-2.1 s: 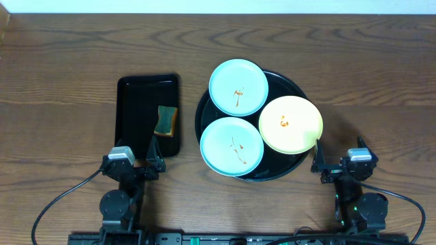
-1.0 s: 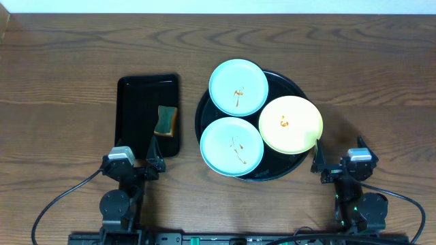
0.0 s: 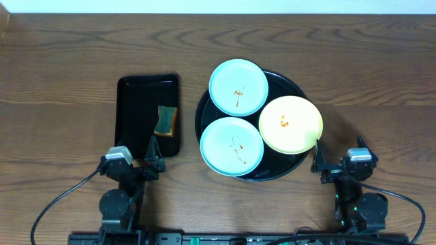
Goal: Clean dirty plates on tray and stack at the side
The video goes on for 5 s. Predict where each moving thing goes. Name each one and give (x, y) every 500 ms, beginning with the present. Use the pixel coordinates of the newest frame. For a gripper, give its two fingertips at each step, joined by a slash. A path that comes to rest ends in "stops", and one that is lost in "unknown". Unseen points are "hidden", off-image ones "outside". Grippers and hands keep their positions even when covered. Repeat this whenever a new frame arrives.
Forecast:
robot's left gripper: (124, 143)/(153, 138) (121, 143)/(151, 135) (121, 136)/(151, 127) (122, 127)/(153, 118) (119, 123)/(154, 112) (123, 102)/(157, 92) (142, 109)/(167, 105) (150, 120)/(170, 117) (153, 119)/(169, 117) (155, 120)/(171, 118) (159, 123)/(174, 121)
robot's right gripper: (317, 141)/(356, 138) (317, 141)/(356, 138) (318, 138)/(356, 136) (316, 116)/(354, 114) (305, 109)/(340, 107) stops

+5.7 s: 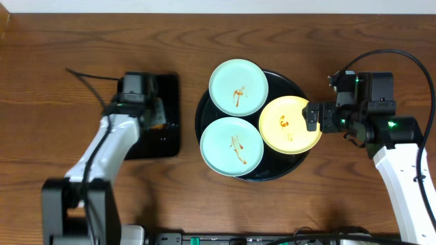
green and orange sponge: (155, 115) (151, 120) (155, 121) (157, 122) (157, 122) (154, 118) (145, 103) (138, 75) (132, 57) (130, 54) (130, 53)
robot's left gripper: (149, 113)/(150, 113) (148, 121)/(149, 121) (149, 126)/(150, 125) (150, 123)/(154, 122) (148, 124)/(156, 121) (151, 123)/(152, 123) (143, 107)/(145, 107) (137, 84)/(139, 83) (129, 63)/(131, 63) stops

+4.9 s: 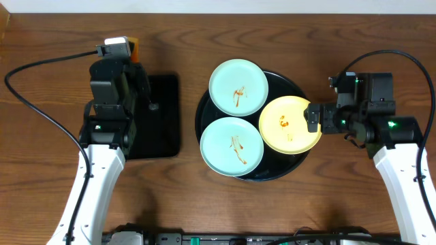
green and orange sponge: (130, 53) (130, 54) (131, 55) (132, 58) (139, 79) (152, 113) (156, 121) (172, 113) (215, 116) (239, 138) (240, 142)
robot's left gripper: (127, 61)/(128, 61) (127, 61)/(128, 61) (127, 63)/(129, 63) (128, 67)/(130, 67) (137, 89)/(138, 88) (151, 122)/(153, 122) (153, 122)/(154, 122) (161, 104)/(162, 104) (223, 119)/(224, 119) (240, 141)/(241, 141) (242, 150)/(244, 150)
robot's right gripper: (305, 113)/(340, 112) (305, 113)/(340, 112) (305, 113)/(340, 112) (305, 113)/(340, 112) (305, 113)/(340, 112) (305, 114)/(340, 112) (305, 114)/(340, 112) (290, 118)/(319, 116) (256, 145)/(275, 144) (253, 155)/(265, 156) (260, 152)/(264, 153)

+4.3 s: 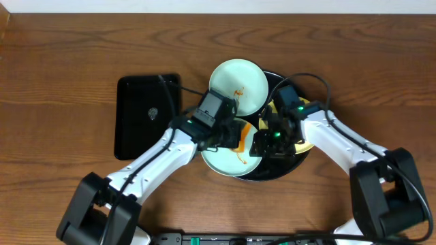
green and orange sponge: (239, 137) (240, 140) (240, 144) (237, 145) (219, 135) (180, 125) (157, 117) (162, 115) (187, 110) (214, 124) (242, 138)
light blue plate: (232, 146) (231, 147) (231, 147) (230, 148) (228, 149) (236, 140) (254, 112) (256, 114) (245, 137) (242, 138) (238, 140)
robot's left gripper: (237, 138)/(238, 138) (241, 146)/(242, 146) (244, 150)/(245, 150) (231, 142)/(232, 142) (215, 133)/(217, 133) (174, 122)/(175, 122) (149, 116)/(150, 115) (153, 116)/(154, 115) (191, 110)/(192, 109) (223, 120)/(225, 120) (242, 141)/(244, 141)
robot's right gripper: (251, 154)/(266, 155) (260, 153)/(264, 153) (258, 152)/(261, 152) (259, 152)/(259, 152) (257, 150)/(257, 150) (264, 134)/(264, 134) (285, 97)/(285, 97) (284, 106)/(284, 106) (273, 130)/(273, 130) (259, 139)/(272, 139) (258, 141)/(273, 141)

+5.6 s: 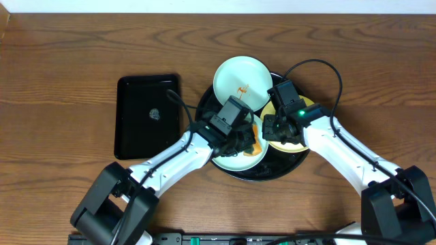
green and orange sponge: (252, 141) (251, 142) (254, 142) (256, 145) (255, 146) (251, 143) (244, 139) (238, 134) (235, 130) (233, 127) (196, 120)
light blue plate: (238, 141) (238, 141) (238, 141) (238, 141) (237, 136) (235, 132) (232, 132) (229, 132) (228, 130) stops
light blue plate: (243, 84) (243, 84) (243, 84) (243, 84) (246, 82) (250, 80) (253, 79) (257, 79) (262, 81) (268, 82) (268, 82)
yellow plate: (292, 123) (292, 123) (292, 123) (292, 123) (293, 123) (294, 123) (295, 124) (295, 126) (295, 131) (294, 136) (294, 136)
robot's left gripper: (249, 142)/(250, 141) (248, 140)/(249, 140) (249, 141)/(250, 140) (249, 141)/(250, 140) (249, 142)/(250, 141) (249, 144)/(250, 143) (225, 135)/(226, 134) (234, 135)/(235, 134) (232, 140)/(233, 140) (223, 123)/(224, 123) (181, 129)/(183, 129)
robot's right gripper: (268, 131)/(276, 132) (268, 129)/(275, 130) (267, 129)/(274, 130) (265, 132)/(270, 132) (266, 130)/(266, 130) (267, 131)/(267, 131) (265, 133)/(265, 133) (262, 135)/(264, 135) (262, 135)/(264, 135) (260, 135)/(265, 135) (247, 147)/(258, 147)

